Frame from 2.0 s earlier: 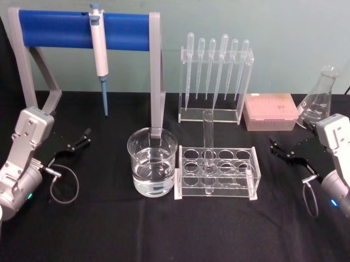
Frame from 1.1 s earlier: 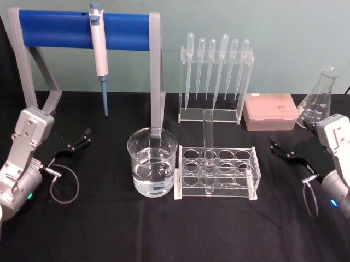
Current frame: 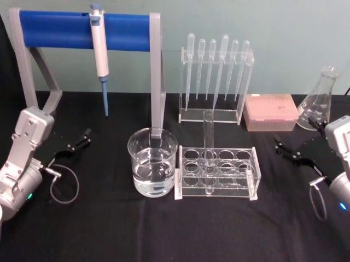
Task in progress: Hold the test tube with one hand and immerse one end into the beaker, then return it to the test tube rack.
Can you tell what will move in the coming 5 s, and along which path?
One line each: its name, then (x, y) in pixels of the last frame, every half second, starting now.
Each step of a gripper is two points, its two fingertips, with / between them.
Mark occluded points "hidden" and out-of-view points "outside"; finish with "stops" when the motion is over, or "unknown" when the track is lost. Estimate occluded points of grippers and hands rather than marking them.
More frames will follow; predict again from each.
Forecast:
glass test tube: (208, 152) (208, 152) (208, 152) (208, 152) (208, 152) (211, 149) (214, 137) (218, 122) (218, 119) stops
robot's right gripper: (277, 140)/(309, 122) (255, 158)/(286, 133) (212, 143)/(239, 120) (194, 135)/(218, 118) (190, 138)/(207, 125) (198, 131)/(204, 126) (202, 118)/(208, 113) (204, 103)/(211, 96) (206, 97)/(213, 91) stops

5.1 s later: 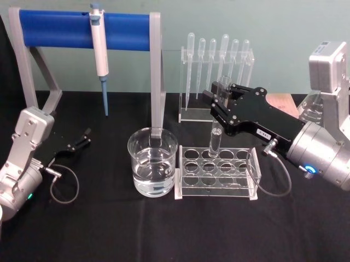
glass test tube: (219, 117) (219, 117) (211, 113) (179, 103) (155, 107) (150, 128) (150, 141) stops
robot's right gripper: (206, 98)/(212, 91) (206, 98)/(212, 91) (199, 95)/(206, 89) (161, 77)/(167, 70) (137, 87)/(144, 80) (134, 111)/(140, 105) (135, 123)/(141, 117) (138, 124)/(144, 118) stops

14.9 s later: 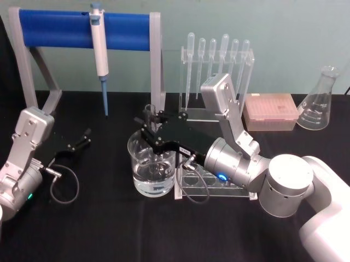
glass test tube: (153, 143) (153, 143) (153, 115) (175, 118) (197, 121) (215, 124) (216, 131) (217, 136) (215, 143) (213, 151) (212, 155)
robot's right gripper: (138, 124)/(144, 118) (138, 124)/(144, 118) (137, 95)/(143, 89) (147, 62)/(154, 56) (199, 81)/(206, 75) (202, 106)/(209, 100) (204, 113)/(211, 107) (205, 118)/(212, 112) (204, 126)/(210, 121) (203, 132)/(209, 126) (200, 137)/(207, 131)

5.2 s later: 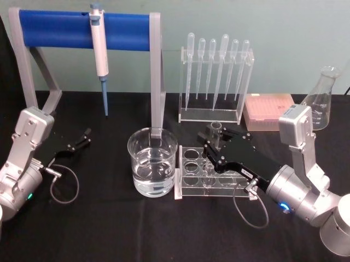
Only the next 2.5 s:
glass test tube: (211, 157) (210, 157) (205, 154) stops
robot's right gripper: (200, 138)/(206, 132) (196, 141)/(209, 129) (201, 136)/(228, 113) (261, 131)/(297, 118) (277, 143)/(313, 132) (271, 144)/(306, 132)

